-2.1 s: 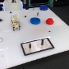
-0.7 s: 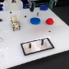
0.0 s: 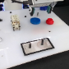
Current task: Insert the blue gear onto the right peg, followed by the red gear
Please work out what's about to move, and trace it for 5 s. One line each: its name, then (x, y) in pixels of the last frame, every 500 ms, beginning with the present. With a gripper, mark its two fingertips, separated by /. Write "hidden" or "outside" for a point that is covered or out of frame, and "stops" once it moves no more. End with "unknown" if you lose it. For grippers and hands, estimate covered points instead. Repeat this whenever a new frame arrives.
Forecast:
blue gear: (35, 21) (35, 21) (35, 21) (35, 21) (35, 21) (36, 21) (37, 21) (41, 23) (43, 25) (44, 28) (46, 33)
gripper: (24, 19)/(41, 15) (22, 23)/(38, 19) (21, 27)/(36, 23) (22, 27)/(37, 23) (24, 27)/(35, 24) (25, 26)/(34, 24) (25, 26)/(36, 23) (27, 30)/(39, 26) (29, 32)/(42, 28) (27, 34)/(41, 31) (29, 42)/(44, 38)

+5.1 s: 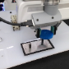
blue gear: (47, 34) (46, 37) (45, 38) (45, 38) (44, 36) (44, 40) (44, 39) (44, 40) (43, 42) (43, 44) (43, 44)
gripper: (30, 44)/(44, 40) (30, 48)/(45, 44) (29, 49)/(44, 45) (28, 51)/(43, 47) (27, 48)/(43, 44) (27, 52)/(42, 47) (28, 50)/(43, 46) (27, 52)/(42, 48) (27, 54)/(42, 50) (28, 56)/(43, 52) (28, 52)/(50, 46)

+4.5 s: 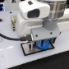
red gear: hidden hidden hidden hidden (50, 21) (50, 21) (50, 21) (50, 21) (51, 21) (52, 20) (51, 18)
gripper: (28, 56)/(43, 52) (28, 52)/(50, 46) (29, 45)/(50, 39) (33, 37)/(52, 32) (35, 30)/(53, 25) (38, 26)/(54, 22) (40, 26)/(55, 22) (40, 27)/(54, 23) (41, 27)/(53, 24) (45, 26)/(51, 24) (43, 23)/(51, 21)

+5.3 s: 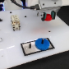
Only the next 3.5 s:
red gear: (48, 17) (47, 22) (46, 26) (45, 30) (44, 35) (43, 39) (43, 41) (43, 42)
gripper: (38, 23)/(47, 21) (31, 27)/(41, 24) (29, 33)/(39, 30) (31, 42)/(42, 39) (30, 46)/(41, 44) (29, 51)/(40, 48) (31, 51)/(41, 48) (30, 55)/(40, 52)

